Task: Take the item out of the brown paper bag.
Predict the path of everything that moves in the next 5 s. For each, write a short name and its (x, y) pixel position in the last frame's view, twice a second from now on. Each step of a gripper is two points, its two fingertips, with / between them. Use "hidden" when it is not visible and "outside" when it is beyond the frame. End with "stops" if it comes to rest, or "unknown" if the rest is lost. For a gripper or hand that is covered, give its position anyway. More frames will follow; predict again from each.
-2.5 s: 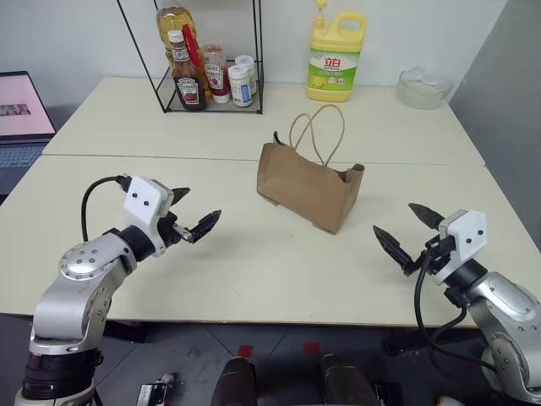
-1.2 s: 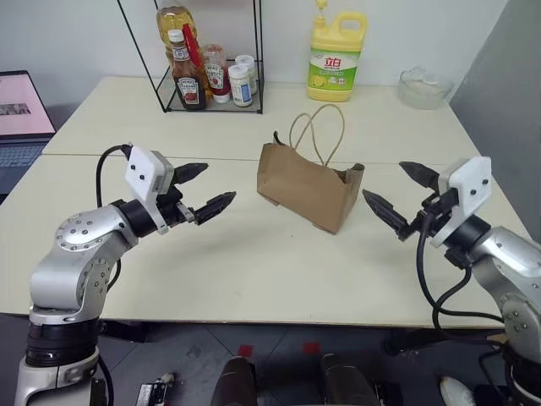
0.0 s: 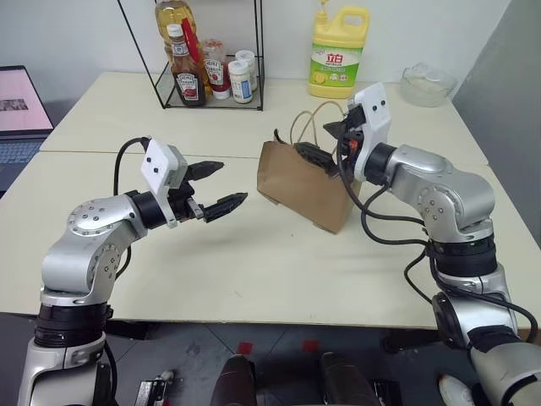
brown paper bag: (309, 183) (307, 182) (306, 181) (306, 181) (304, 175) (288, 160) (264, 153) (259, 159) (259, 161) (248, 165) (242, 167)
left gripper: (224, 164)/(248, 194) (223, 155)/(244, 189) (221, 145)/(240, 184) (226, 146)/(243, 186) (215, 152)/(234, 187) (193, 156)/(214, 188) (185, 165)/(205, 196) (183, 174)/(202, 204) stops
right gripper: (323, 126)/(293, 144) (325, 119)/(295, 135) (325, 113)/(294, 127) (309, 110)/(305, 113) (300, 100)/(296, 103) (275, 77)/(271, 80) (251, 72)/(247, 75) (243, 80)/(239, 83) (240, 86)/(237, 89) (227, 86)/(224, 90) (222, 87)/(218, 91)

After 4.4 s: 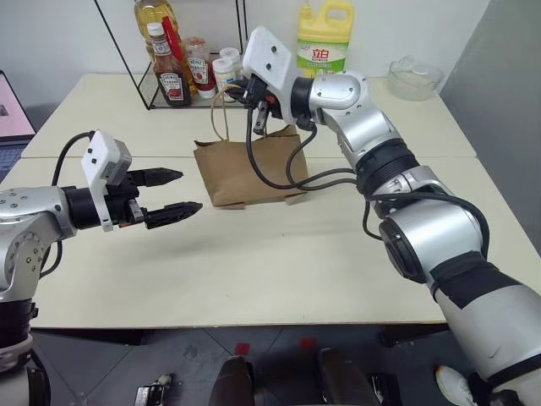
brown paper bag: (250, 164) (241, 167) (246, 168) (247, 169) (247, 168) (248, 169) (251, 171) (251, 171) (253, 171) (252, 177) (246, 194)
left gripper: (183, 174)/(203, 205) (183, 173)/(203, 205) (184, 172)/(203, 203) (186, 171)/(205, 203) (188, 171)/(207, 202) (190, 169)/(209, 200) (194, 165)/(210, 192) (197, 143)/(203, 154) (215, 125)/(219, 131) (226, 139)/(229, 143) (222, 182)/(224, 186)
right gripper: (229, 86)/(226, 90) (221, 85)/(217, 90) (225, 91)/(222, 95) (227, 95)/(224, 99) (228, 99)/(225, 103) (235, 98)/(228, 113) (276, 120)/(266, 141) (322, 162)/(313, 179) (327, 186)/(317, 201) (335, 200)/(324, 214) (338, 209)/(328, 223)

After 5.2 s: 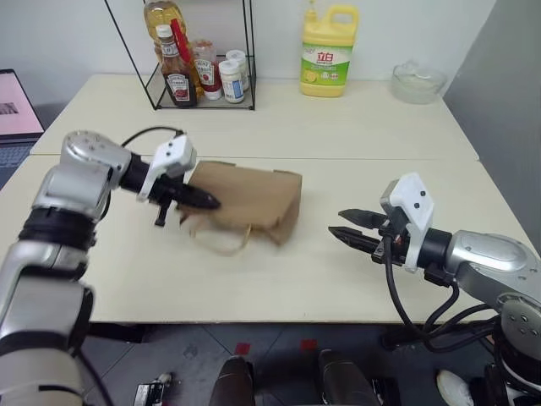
brown paper bag: (243, 203) (244, 228) (244, 228) (244, 228) (244, 228) (244, 228) (245, 228) (247, 227) (246, 224) (247, 224) (248, 220)
left gripper: (217, 201)/(220, 206) (236, 202)/(238, 206) (223, 234)/(216, 277) (225, 237)/(212, 277) (227, 240)/(212, 277) (231, 247)/(213, 279) (243, 259)/(229, 282) (254, 265)/(251, 269) (258, 253)/(256, 257) (259, 246)/(257, 251) (263, 239)/(261, 243)
right gripper: (337, 213)/(328, 228) (331, 217)/(323, 232) (318, 255)/(312, 274) (316, 261)/(310, 279) (316, 265)/(310, 283) (315, 267)/(310, 286) (316, 269)/(310, 288) (313, 269)/(309, 294) (297, 265)/(299, 304) (277, 274)/(284, 304) (273, 276)/(277, 291)

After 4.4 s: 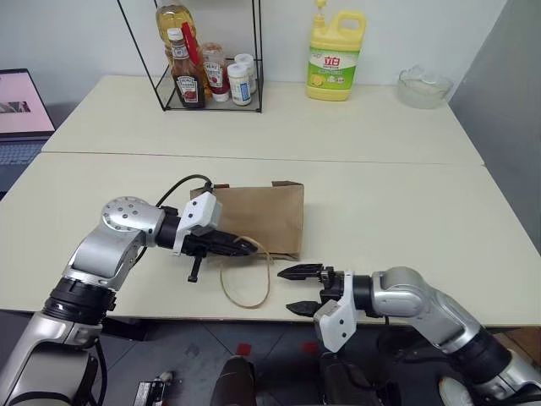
brown paper bag: (247, 225) (248, 221) (249, 217) (252, 206) (253, 212) (253, 213) (253, 213) (254, 213) (257, 213) (266, 208) (269, 208)
left gripper: (258, 248)/(256, 252) (262, 241)/(260, 244) (266, 233)/(265, 237) (273, 211)/(271, 214) (272, 227)/(270, 230) (272, 228)/(270, 231) (272, 228)/(270, 231) (274, 222)/(272, 225) (276, 184)/(274, 188) (275, 164)/(274, 167) (278, 158)/(277, 162)
right gripper: (277, 274)/(286, 306) (274, 275)/(278, 294) (270, 277)/(270, 281) (276, 278)/(276, 282) (290, 249)/(292, 280) (278, 255)/(280, 278) (269, 265)/(270, 276) (265, 272)/(265, 276) (268, 272)/(269, 276) stops

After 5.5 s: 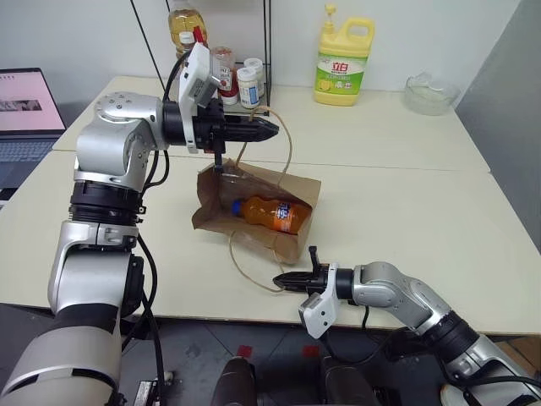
brown paper bag: (257, 208) (260, 210) (260, 210) (260, 210) (260, 210) (262, 214) (262, 214) (263, 211) (261, 208) (257, 203) (254, 194)
orange soda bottle: (272, 214) (272, 215) (273, 215) (272, 215) (272, 215) (271, 216) (270, 217) (271, 215) (268, 216) (259, 214) (260, 200)
left gripper: (279, 128)/(278, 132) (284, 140)/(283, 144) (288, 146)/(287, 150) (290, 142)/(289, 146) (291, 143)/(290, 147) (294, 141)/(293, 145) (295, 140)/(294, 144) (295, 140)/(294, 144) (291, 141)/(290, 144) stops
right gripper: (273, 279)/(274, 282) (287, 267)/(292, 288) (290, 255)/(290, 279) (253, 208)/(251, 236) (248, 206)/(250, 231) (257, 206)/(259, 230) (263, 206)/(265, 231) (265, 204)/(267, 231) (262, 203)/(264, 231) (257, 198)/(257, 230) (263, 182)/(259, 221)

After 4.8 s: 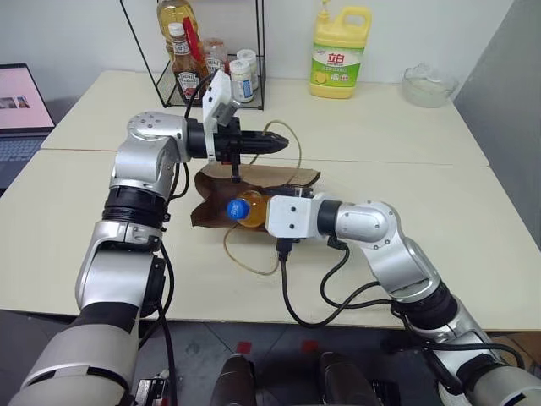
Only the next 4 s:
brown paper bag: (255, 199) (252, 187) (253, 186) (257, 187) (266, 187) (273, 186) (278, 182) (283, 167) (292, 148)
orange soda bottle: (255, 210) (267, 187) (305, 153) (371, 168) (400, 197) stops
left gripper: (289, 140)/(288, 144) (291, 139)/(290, 142) (291, 141)/(290, 144) (292, 142)/(291, 145) (295, 141)/(295, 145) (293, 137)/(292, 141) (284, 126)/(283, 129) (276, 104)/(281, 112) (255, 82)/(278, 113)
right gripper: (256, 191)/(254, 228) (272, 167)/(265, 209) (318, 133)/(301, 173) (381, 151)/(364, 185) (402, 206)/(396, 234) (385, 217)/(382, 244) (358, 192)/(350, 222) (343, 169)/(330, 201) (349, 152)/(333, 184)

